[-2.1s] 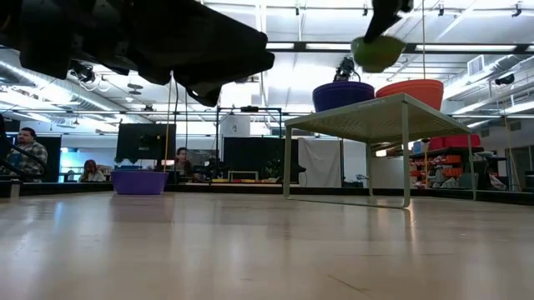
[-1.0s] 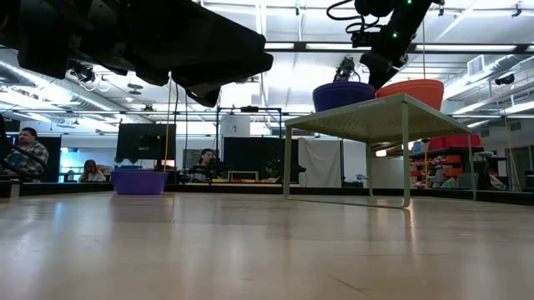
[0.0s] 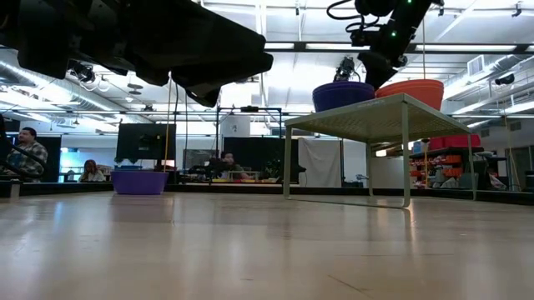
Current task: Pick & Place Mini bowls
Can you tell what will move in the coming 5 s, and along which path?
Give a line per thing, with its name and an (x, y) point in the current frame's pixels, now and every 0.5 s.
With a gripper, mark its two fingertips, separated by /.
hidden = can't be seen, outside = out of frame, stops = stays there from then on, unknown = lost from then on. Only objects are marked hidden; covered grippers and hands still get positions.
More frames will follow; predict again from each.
purple bowl: (139, 182) (139, 182) (139, 182) (139, 182) (139, 182) (139, 182) (139, 182) (139, 182) (141, 183) (146, 149) (151, 83)
robot's left gripper: (270, 62)/(261, 46) (269, 66)/(260, 51) (268, 68)/(259, 53) (268, 70)/(259, 55) (232, 86)/(231, 80) (167, 127)/(170, 129) (140, 159)/(152, 162) (141, 178)/(149, 182) (149, 180)/(152, 182) (152, 160)/(151, 160) (87, 19)/(84, 17)
robot's right gripper: (364, 94)/(366, 94) (360, 86)/(364, 87) (368, 94)/(368, 94) (371, 88)/(371, 88) (362, 21)/(362, 21) outside outside outside outside outside outside

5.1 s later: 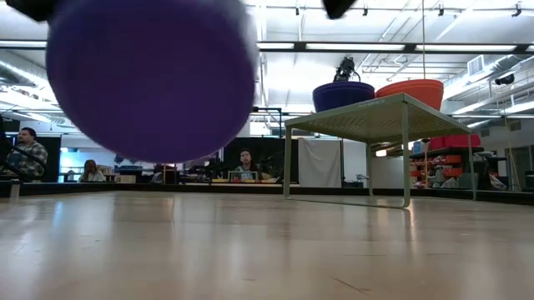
purple bowl: (152, 70) (219, 61) (285, 52) (352, 43) (346, 31) (337, 48) (343, 72) (348, 83) (345, 87) (345, 92) (345, 92)
robot's left gripper: outside outside outside (190, 22)/outside (189, 114)/(167, 103) (191, 105)/(176, 91) (189, 107)/(174, 93) stops
robot's right gripper: outside outside outside outside outside (332, 36)/(332, 36) (334, 62)/(334, 62) (337, 70)/(337, 70) (333, 74)/(333, 75) (327, 57)/(329, 61) outside

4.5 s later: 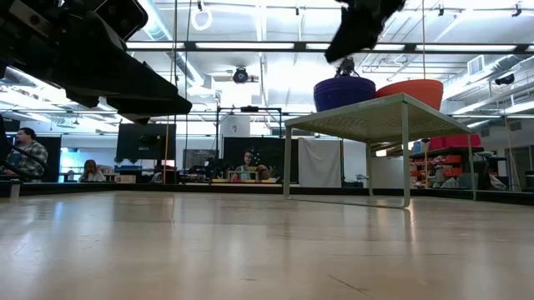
robot's left gripper: (189, 108)/(175, 95) (188, 111)/(174, 97) (188, 111)/(174, 97) (191, 112)/(178, 98) (191, 112)/(178, 98) (190, 113)/(177, 99) (200, 115)/(191, 103) (193, 113)/(181, 99) (193, 113)/(181, 100) (194, 114)/(182, 100) (196, 110)/(186, 95)
robot's right gripper: (327, 57)/(329, 61) outside outside outside (484, 0)/(472, 9) (452, 46)/(446, 51) (442, 45)/(436, 50) (433, 57)/(427, 62) (443, 51)/(436, 57) (451, 54)/(443, 60) (451, 55)/(443, 59)

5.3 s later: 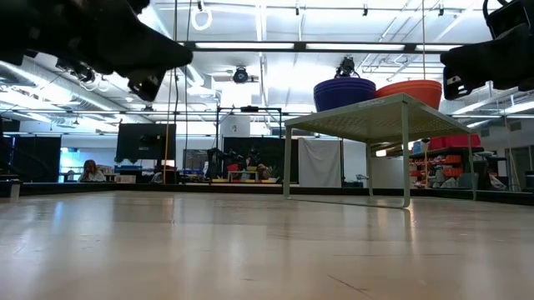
robot's left gripper: (192, 57)/(191, 55) (152, 71)/(152, 71) (137, 53)/(137, 53) (139, 72)/(139, 72) (132, 68)/(131, 67) (132, 64)/(131, 64) stops
robot's right gripper: (451, 55)/(443, 59) (451, 54)/(443, 58) (451, 54)/(443, 58) (451, 54)/(443, 58) (451, 53)/(443, 57) (451, 53)/(443, 57) (445, 55)/(438, 59) (434, 63)/(429, 68) stops

